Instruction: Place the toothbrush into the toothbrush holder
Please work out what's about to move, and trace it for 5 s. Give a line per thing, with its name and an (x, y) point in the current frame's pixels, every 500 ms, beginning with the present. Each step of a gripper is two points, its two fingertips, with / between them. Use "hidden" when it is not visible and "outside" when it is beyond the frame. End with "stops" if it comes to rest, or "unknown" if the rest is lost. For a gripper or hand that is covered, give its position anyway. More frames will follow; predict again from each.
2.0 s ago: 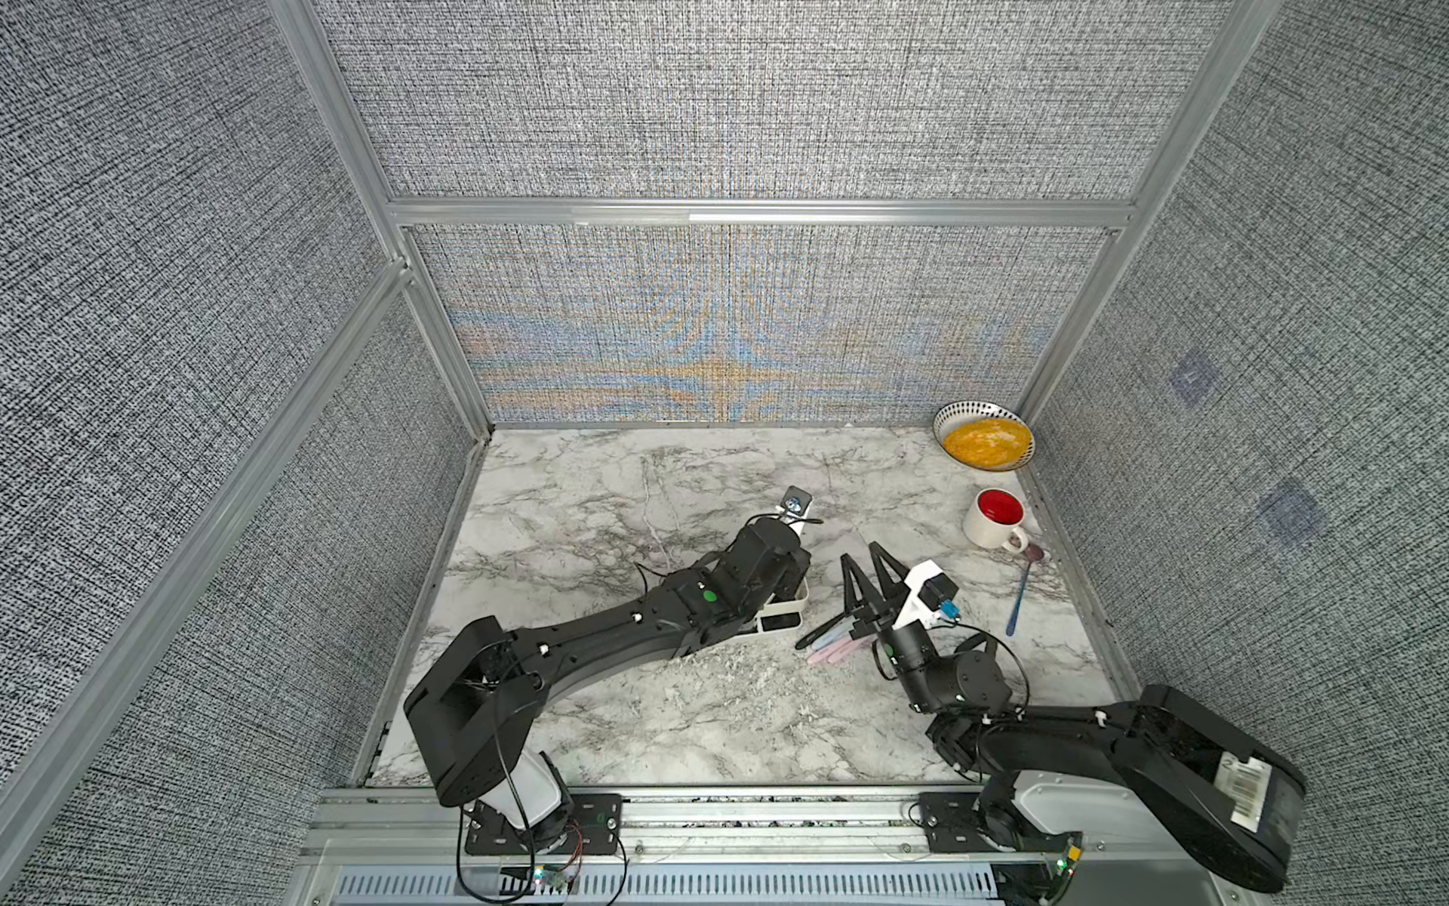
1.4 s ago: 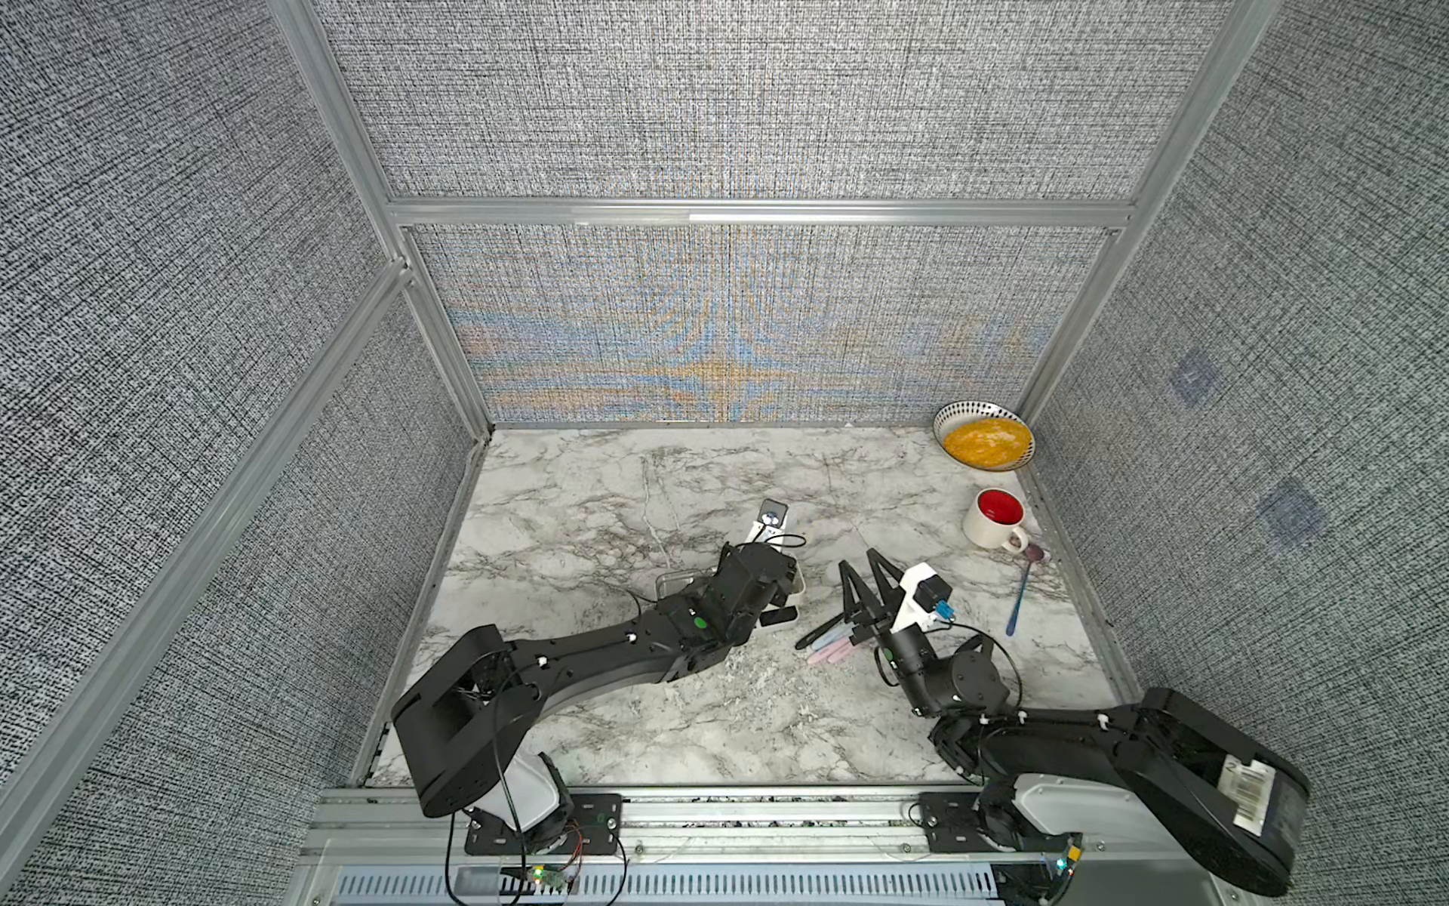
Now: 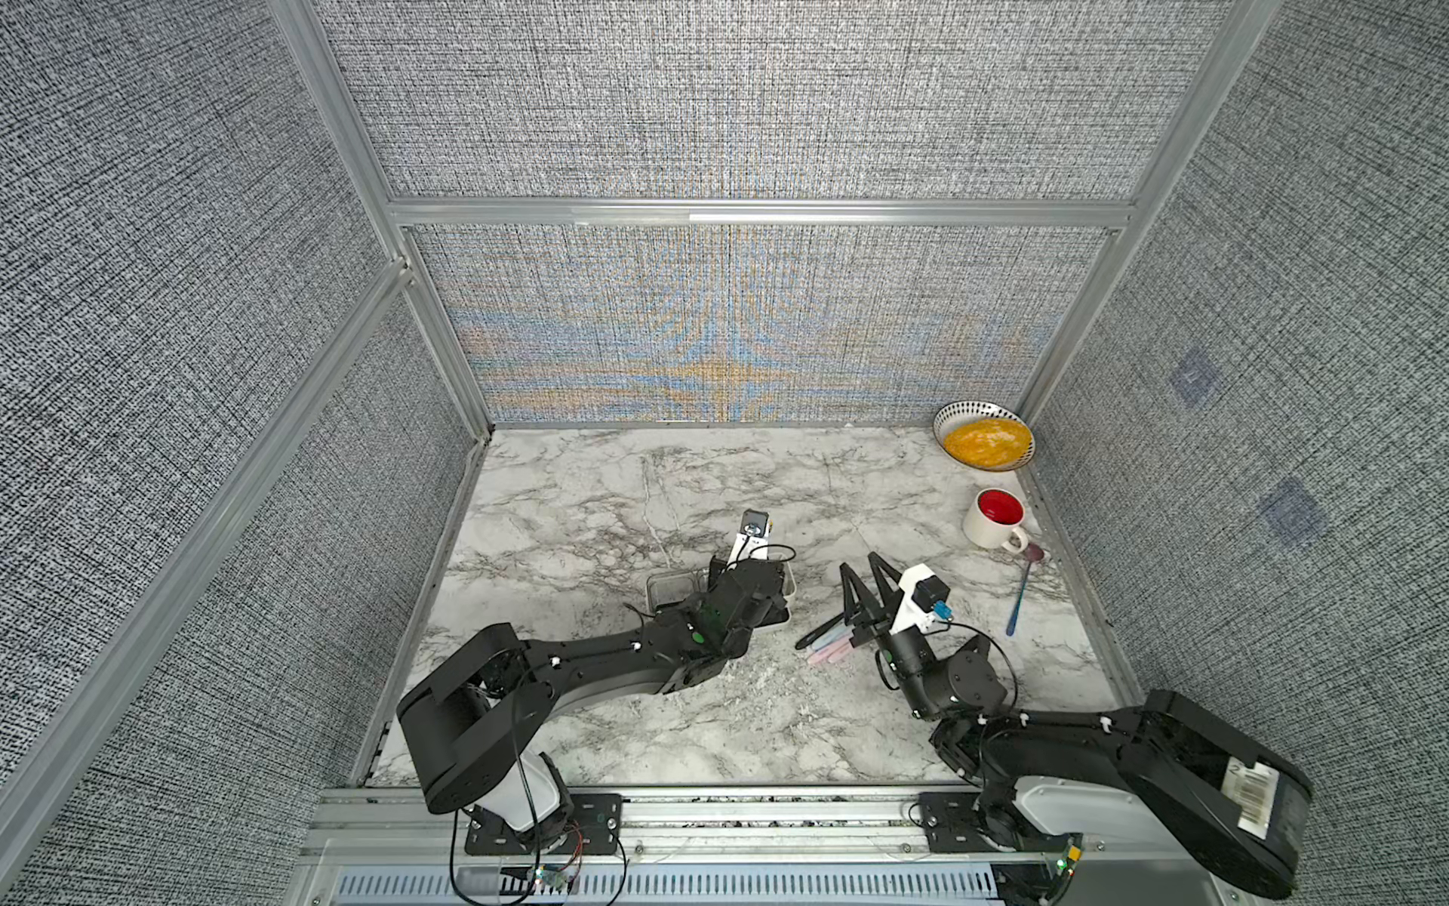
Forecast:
pale pink toothbrush: (847, 636) (847, 636) (847, 636) (847, 636) (847, 636) (847, 636) (878, 650) (879, 629) (879, 625) (880, 627) (868, 597)
pink toothbrush: (858, 639) (858, 639) (858, 639) (858, 639) (858, 639) (858, 639) (887, 649) (890, 627) stops
robot's left gripper: (757, 544)/(760, 545) (741, 543)/(762, 548) (724, 531)/(767, 541) (673, 514)/(731, 519) (620, 532)/(685, 532) stops
robot's right gripper: (844, 565)/(869, 556) (845, 565)/(871, 556) (846, 555)/(876, 546) (884, 541)/(922, 550) (864, 601)/(894, 610) (873, 618)/(895, 625) (884, 609)/(897, 611) (873, 566)/(899, 567) (880, 598)/(909, 600) (883, 601)/(900, 603) (889, 598)/(894, 599)

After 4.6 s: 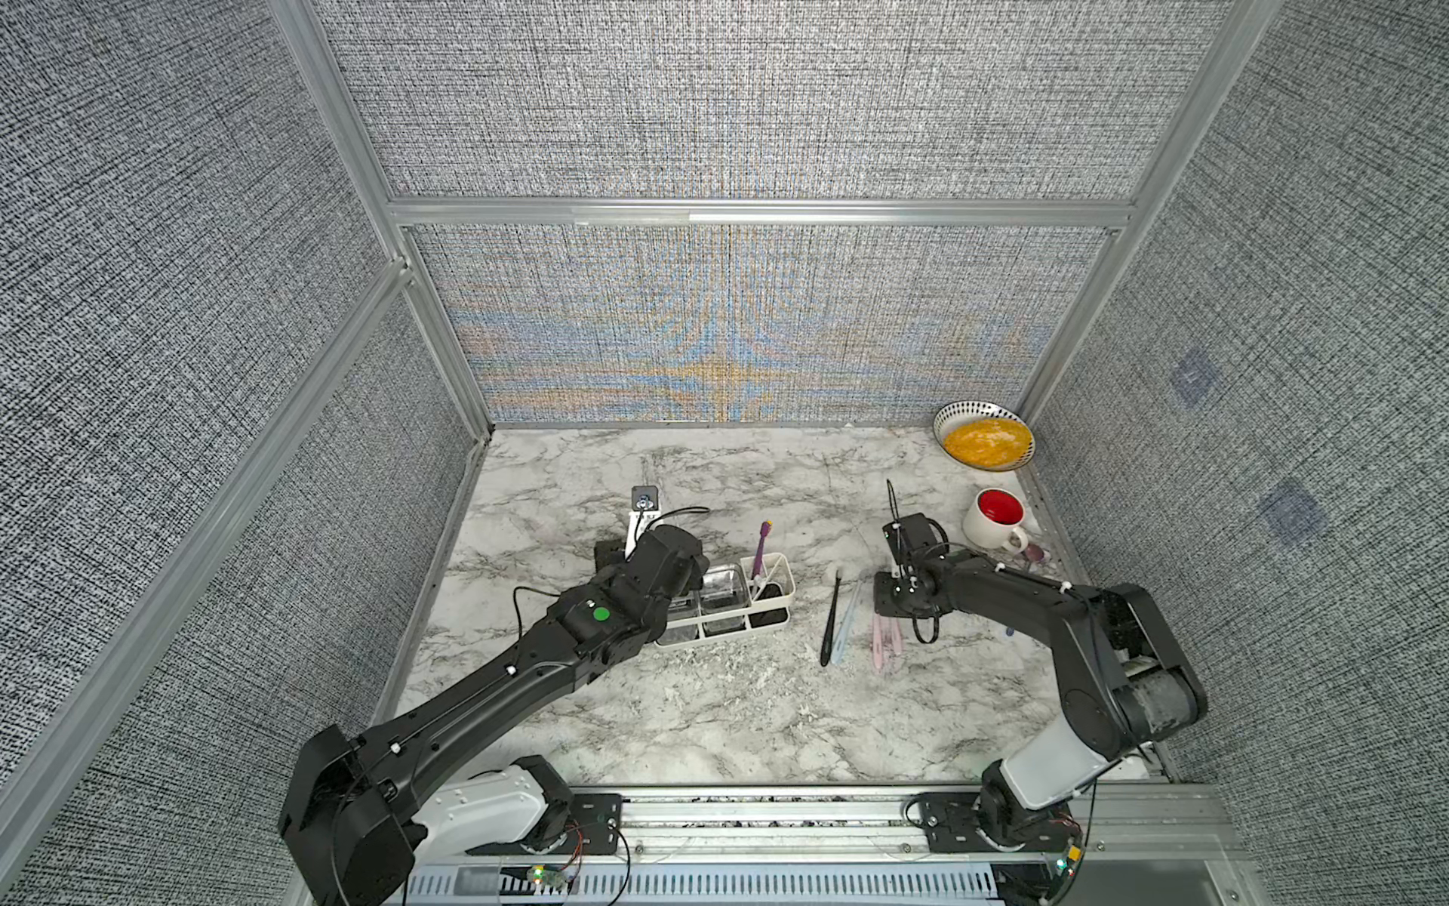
pale pink toothbrush: (881, 627) (865, 589) (849, 551) (824, 523) (787, 511) (774, 514) (759, 524) (751, 526) stops
robot's left gripper: (622, 542)/(685, 541) (623, 543)/(685, 542) (631, 537)/(693, 537) (659, 517)/(721, 518) (658, 517)/(718, 515) (652, 521)/(712, 517) (652, 522)/(711, 518) (679, 510)/(733, 511) (725, 490)/(760, 492) (749, 490)/(757, 491) (749, 490)/(752, 491)
robot's right gripper: (883, 602)/(900, 603) (891, 598)/(893, 598) (888, 545)/(891, 545) (808, 502)/(812, 501) (785, 496)/(788, 495) (774, 501)/(777, 499) (760, 510)/(763, 508) (750, 511)/(753, 509) stops

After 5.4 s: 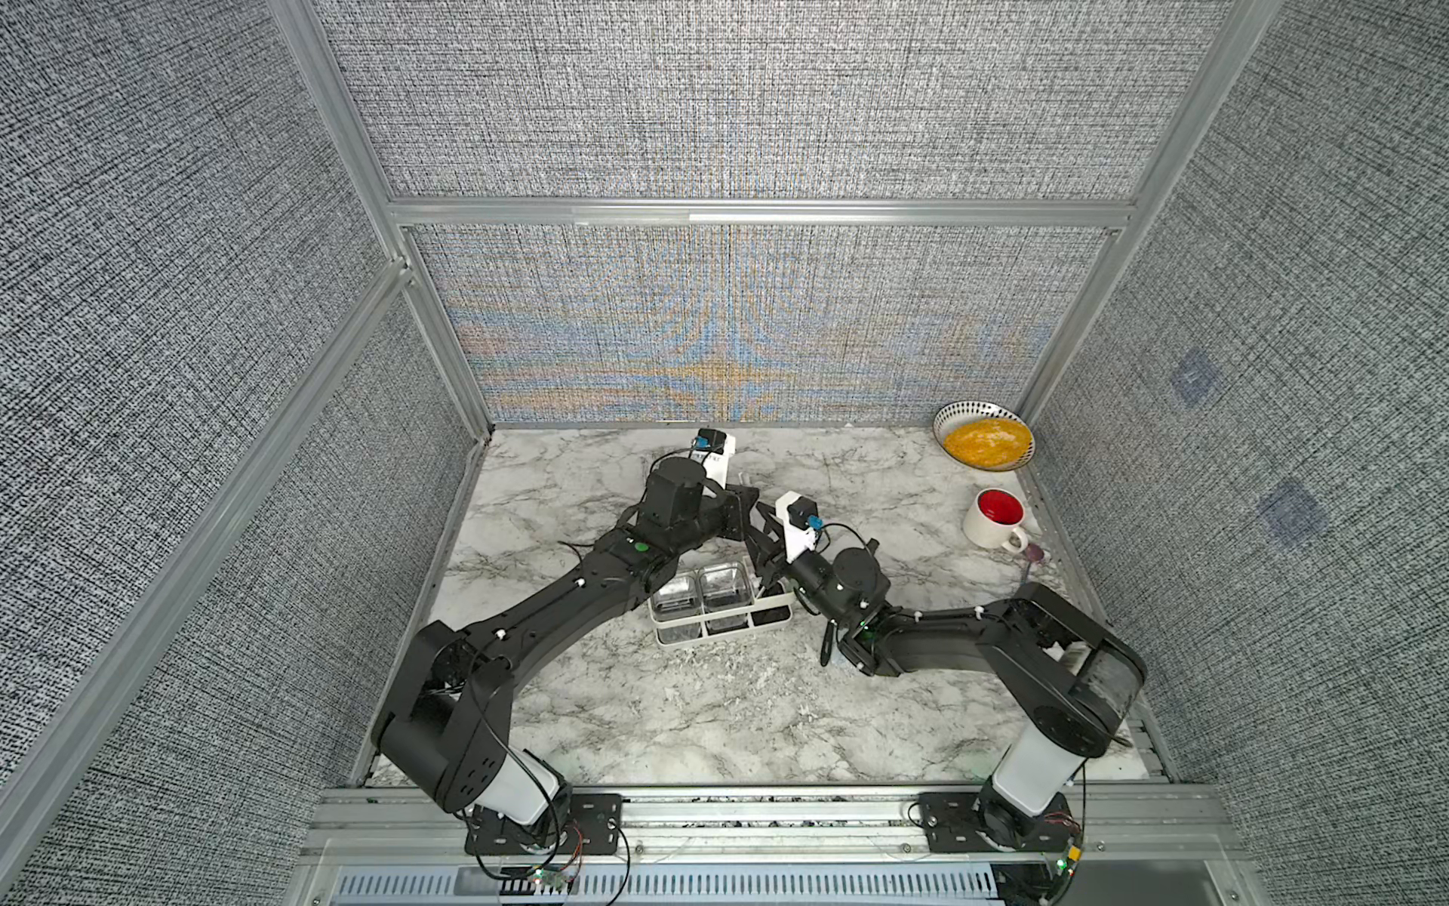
pale pink toothbrush: (747, 530) (748, 534) (748, 549) (747, 564) hidden hidden hidden hidden hidden (758, 553) (758, 553)
robot's left gripper: (755, 493)/(758, 493) (753, 493)/(756, 494) (766, 506)/(769, 507) (754, 512)/(758, 514) (755, 515)/(759, 516) (760, 513)/(764, 514) (764, 510)/(767, 511) (749, 512)/(769, 519) (737, 512)/(772, 525) (728, 499)/(778, 517) (697, 496)/(751, 509)
robot's right gripper: (738, 518)/(757, 505) (756, 523)/(779, 507) (797, 530)/(823, 515) (809, 548)/(835, 534) (812, 556)/(838, 544) (814, 559)/(841, 546) (816, 561)/(843, 548) (818, 560)/(846, 548) (831, 555)/(861, 544) (839, 553)/(873, 545) (863, 560)/(896, 563)

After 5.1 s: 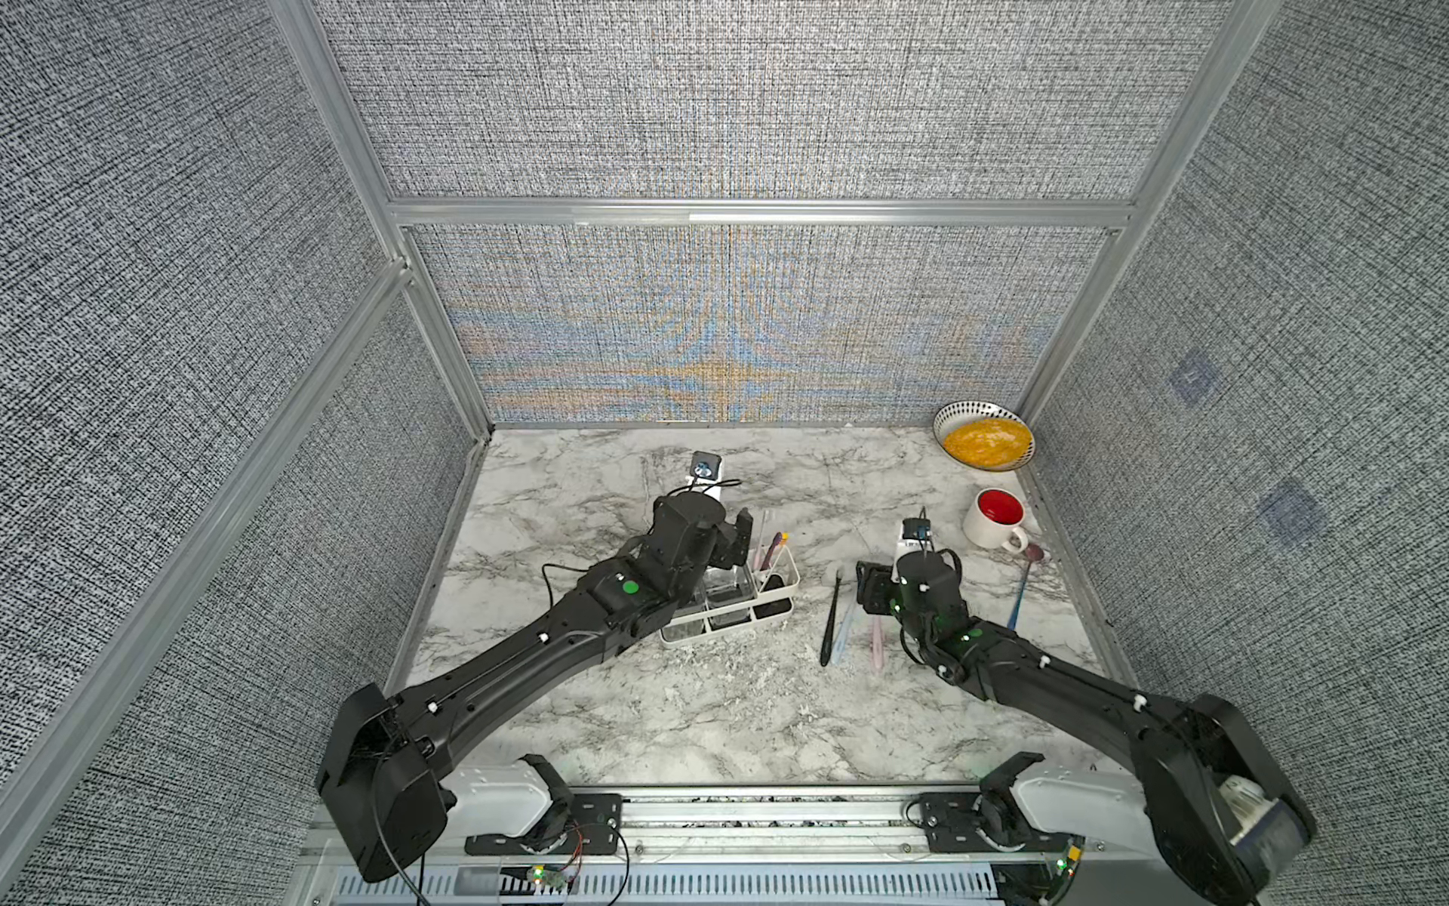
pink toothbrush: (876, 625) (876, 625) (877, 626) (879, 624) (868, 606) (862, 605) (856, 605) (841, 601) (817, 594) (801, 586) (792, 578)
robot's left gripper: (689, 499)/(744, 512) (659, 518)/(714, 527) (651, 524)/(705, 530) (612, 548)/(668, 542) (625, 623)/(673, 612) (640, 649)/(687, 639) (630, 610)/(674, 598) (621, 564)/(668, 555) (703, 503)/(743, 493) (767, 507)/(800, 501) (790, 518)/(808, 514)
robot's right gripper: (858, 565)/(891, 568) (871, 593)/(892, 597) (875, 598)/(880, 599) (874, 583)/(876, 583) (861, 569)/(864, 569) (854, 566)/(857, 566) (848, 567)/(850, 567) (835, 570)/(838, 569) (805, 572)/(807, 570) (788, 557)/(790, 555) (784, 548)/(786, 546)

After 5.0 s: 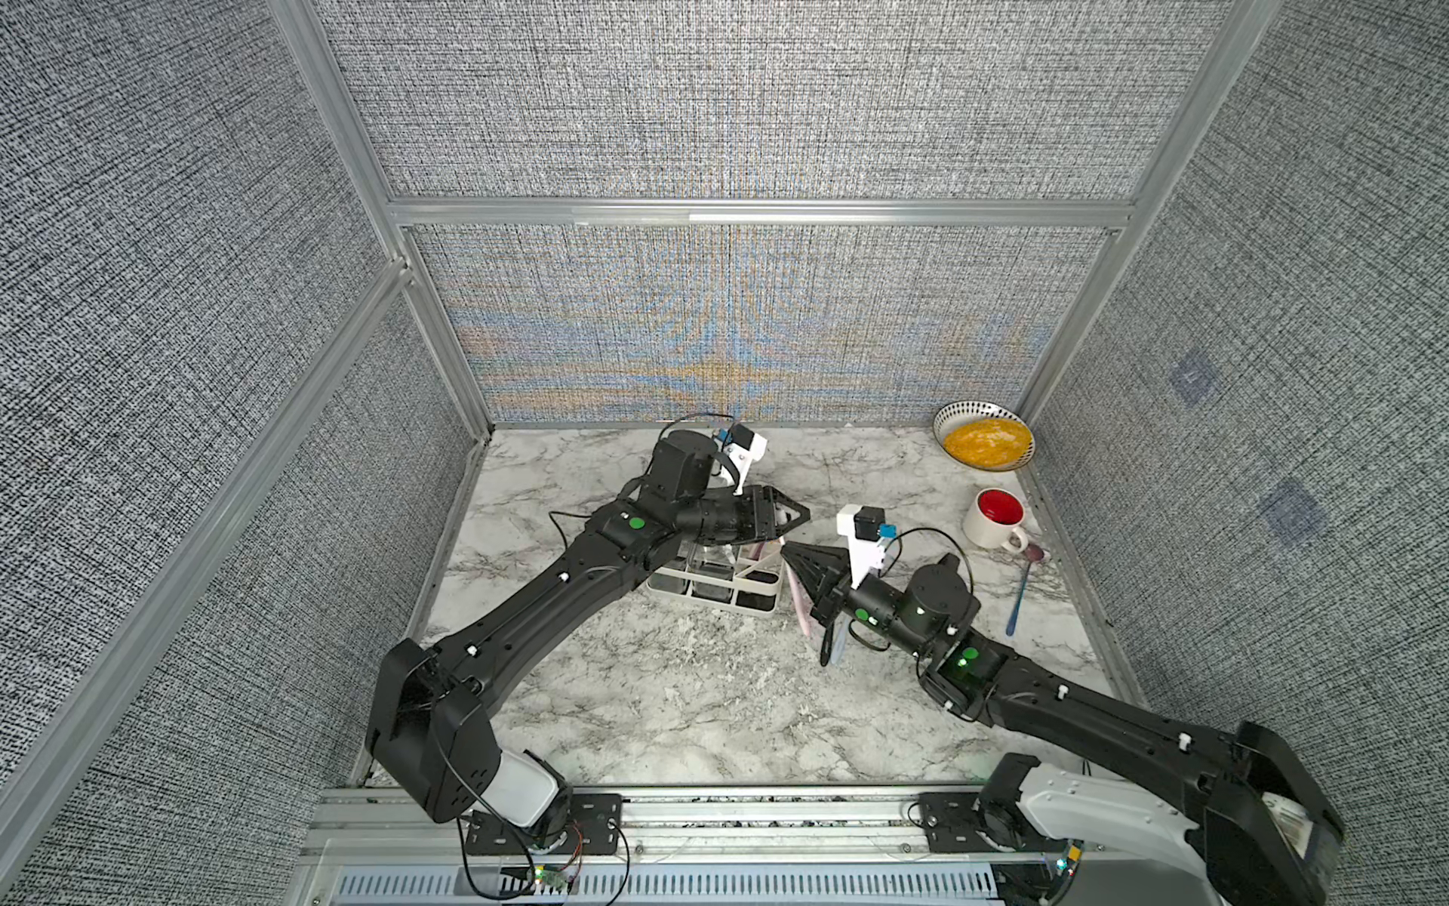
pink toothbrush: (792, 578) (795, 564) (792, 571) (785, 571) (768, 568) (757, 548) (760, 546) hidden hidden hidden hidden
robot's left gripper: (790, 518)/(808, 514) (794, 519)/(806, 517) (788, 520)/(794, 519) (780, 520)/(784, 520) (765, 519)/(769, 520) (759, 502)/(763, 503) (767, 497)/(771, 498) (780, 518)/(784, 520) (778, 533)/(782, 535) (766, 540)/(771, 542) (760, 539)/(765, 541)
robot's right gripper: (784, 548)/(786, 546) (786, 531)/(789, 529) (781, 533)/(783, 532) (777, 537)/(782, 533) (783, 542)/(796, 532) (825, 558)/(840, 549) (826, 559)/(841, 551) (830, 563)/(846, 554) stops

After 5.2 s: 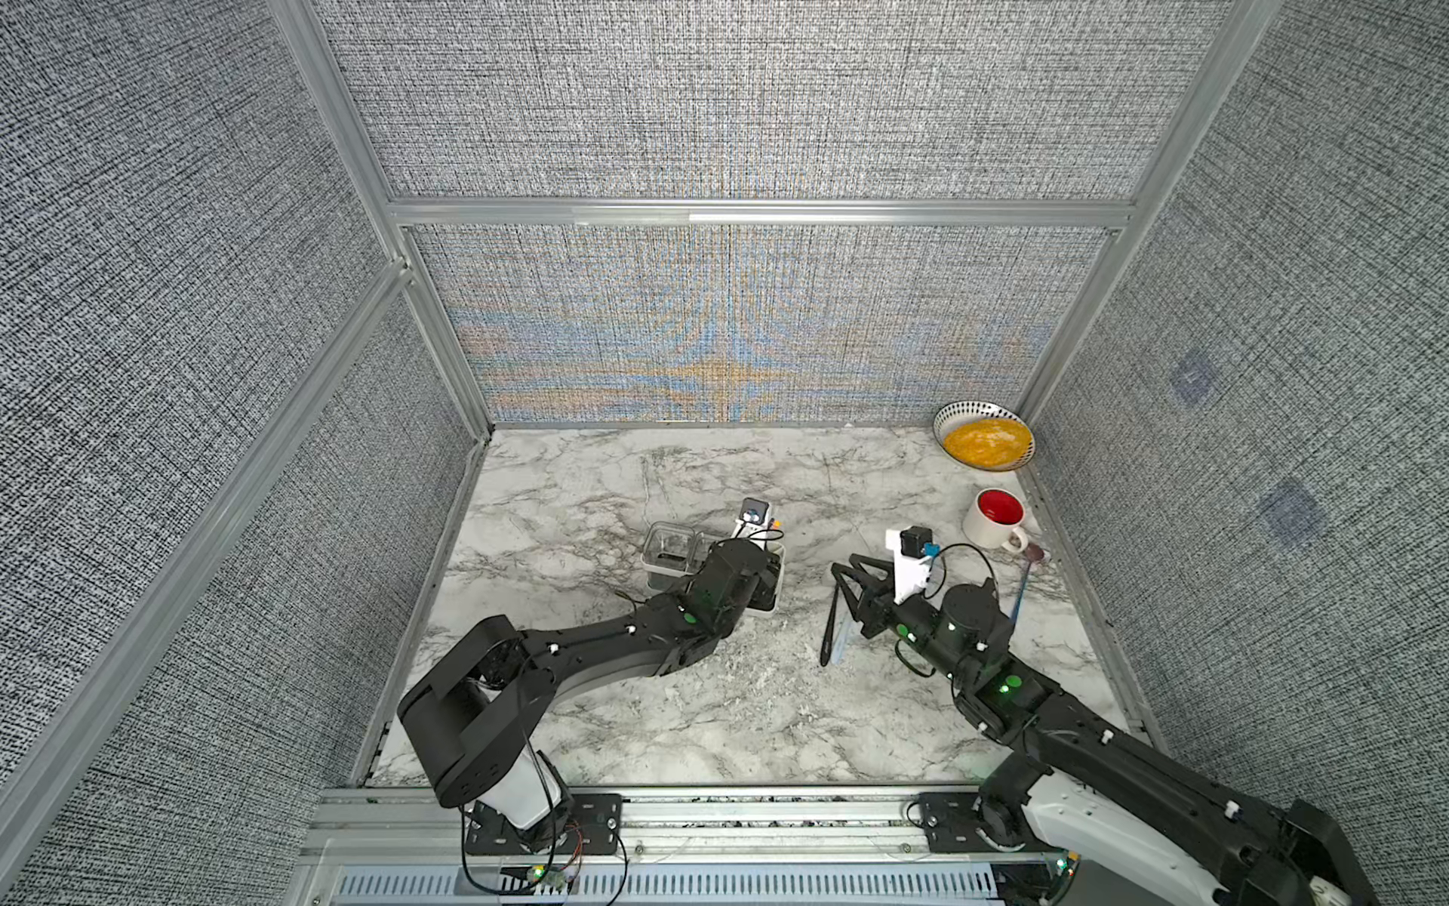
robot's left gripper: (760, 539)/(765, 540) (762, 538)/(767, 539) (751, 536)/(773, 543) (737, 524)/(777, 534) (716, 508)/(759, 517) (670, 512)/(715, 517) (645, 514)/(696, 517) (628, 513)/(676, 509) (643, 491)/(685, 487) (637, 511)/(677, 510) (635, 535)/(673, 533)
robot's right gripper: (833, 565)/(850, 558) (832, 566)/(848, 559) (837, 566)/(854, 559) (845, 584)/(863, 579) (847, 601)/(866, 602) (840, 607)/(859, 610) (848, 609)/(857, 610) (854, 606)/(859, 607) stops

